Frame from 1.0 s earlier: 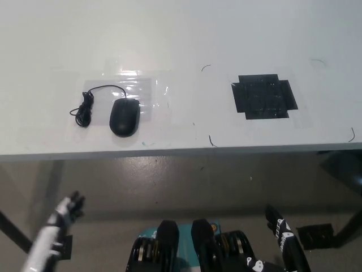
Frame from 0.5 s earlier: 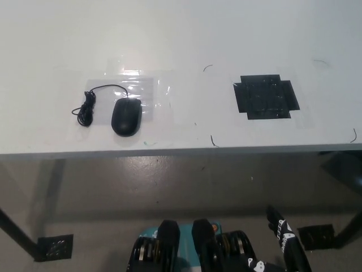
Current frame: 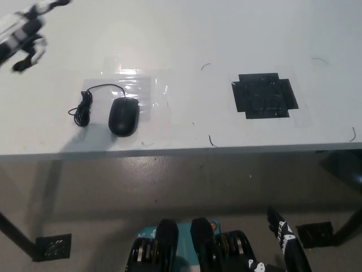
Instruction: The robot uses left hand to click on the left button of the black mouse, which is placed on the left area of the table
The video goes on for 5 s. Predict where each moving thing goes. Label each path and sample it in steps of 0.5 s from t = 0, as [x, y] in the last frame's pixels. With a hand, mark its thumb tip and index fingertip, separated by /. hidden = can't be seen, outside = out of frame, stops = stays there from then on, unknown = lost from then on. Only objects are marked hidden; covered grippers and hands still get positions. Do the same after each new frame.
left robot hand: [71, 1]/[66, 2] [111, 20]/[104, 36] [119, 43]/[107, 64] [125, 57]/[109, 77] [137, 65]/[118, 83] [139, 75]/[118, 91] [142, 78]/[121, 93] [149, 76]/[126, 91] [145, 80]/[120, 96] [145, 84]/[120, 101] [146, 79]/[121, 97]
right robot hand: [242, 260]/[269, 207] [248, 262]/[276, 210] [252, 261]/[279, 209] [251, 258]/[279, 205] [251, 254]/[279, 201] [251, 251]/[278, 198] [251, 250]/[278, 197] [251, 248]/[278, 196] [250, 244]/[278, 191] [250, 242]/[278, 188] [250, 240]/[279, 187]

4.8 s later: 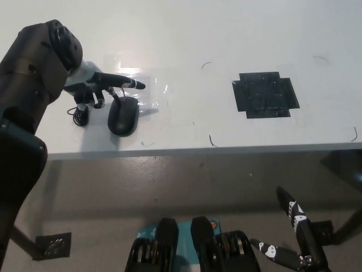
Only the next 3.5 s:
left robot hand: [145, 87]/[120, 104] [146, 67]/[123, 85] [133, 19]/[123, 29] [120, 106]/[126, 113] [117, 232]/[132, 233] [113, 252]/[128, 246] [104, 234]/[116, 226] [97, 232]/[107, 223]
right robot hand: [250, 240]/[278, 186] [250, 241]/[279, 188] [252, 250]/[279, 196] [252, 259]/[279, 205] [252, 266]/[278, 213] [250, 271]/[274, 216] [248, 271]/[269, 216] [246, 271]/[267, 216]

